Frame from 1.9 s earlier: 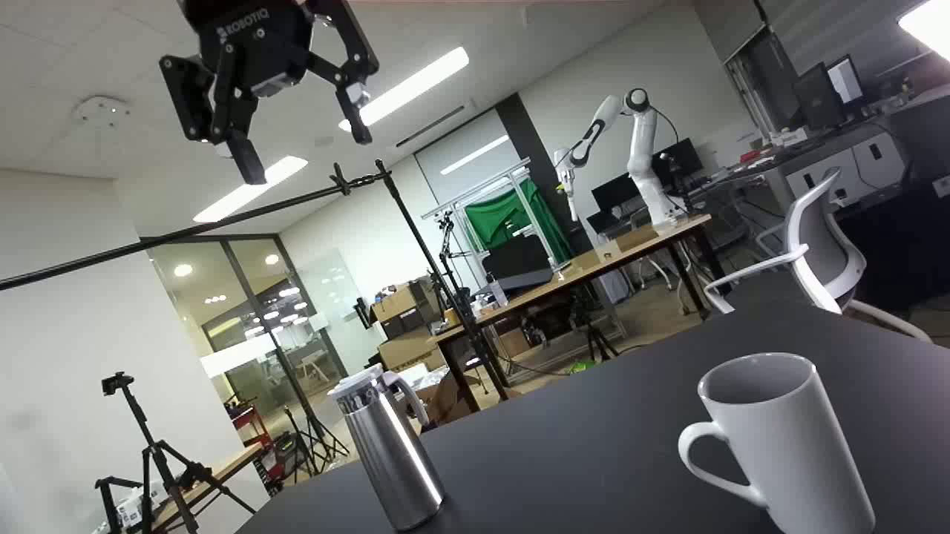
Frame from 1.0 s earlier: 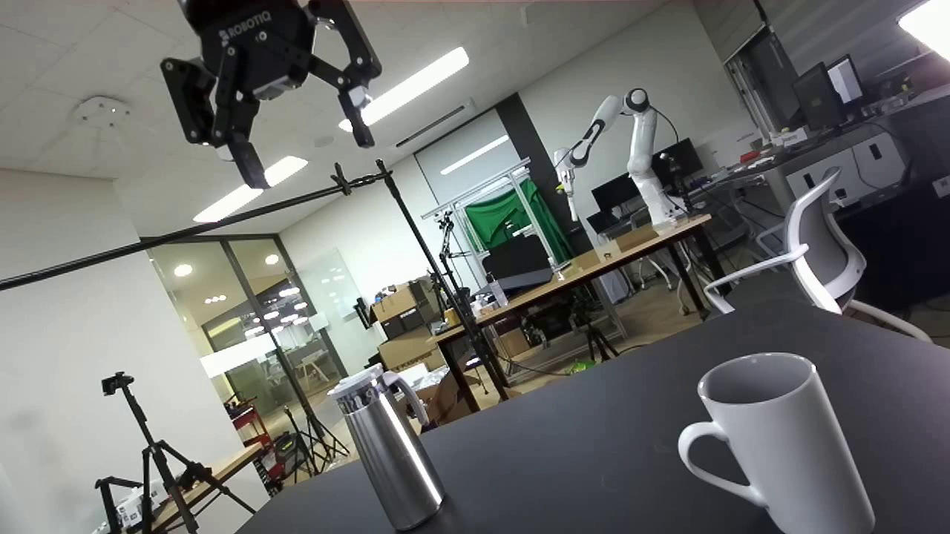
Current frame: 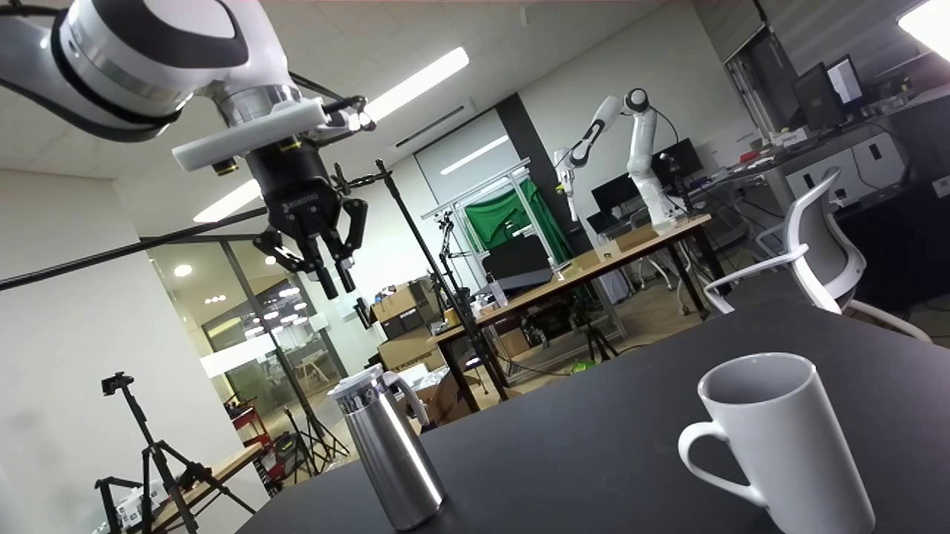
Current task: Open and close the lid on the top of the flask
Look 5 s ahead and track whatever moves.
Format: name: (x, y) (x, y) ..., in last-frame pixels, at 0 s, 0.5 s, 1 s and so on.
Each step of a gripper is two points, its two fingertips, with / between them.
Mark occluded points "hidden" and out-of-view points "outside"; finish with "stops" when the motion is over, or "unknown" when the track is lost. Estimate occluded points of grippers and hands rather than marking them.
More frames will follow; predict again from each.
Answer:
gripper: (353, 291)/(336, 298) (333, 299)/(332, 300) (333, 299)/(333, 299) (344, 307)/(343, 307) (345, 350)/(345, 350) (337, 351)/(336, 351) (348, 365)/(348, 365) (347, 375)/(346, 375) stops

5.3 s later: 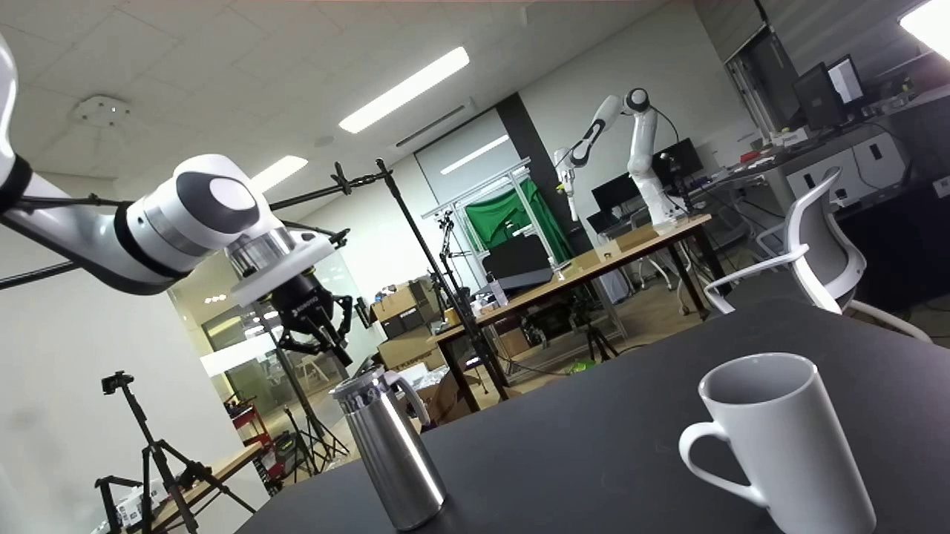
gripper: (349, 363)/(348, 364) (358, 335)/(358, 336) (370, 345)/(369, 345) (379, 363)/(378, 363) (375, 340)/(374, 340) (353, 342)/(352, 342) (361, 355)/(361, 355) (372, 365)/(372, 366) (376, 365)/(376, 365) (367, 364)/(367, 365) (354, 338)/(334, 349)

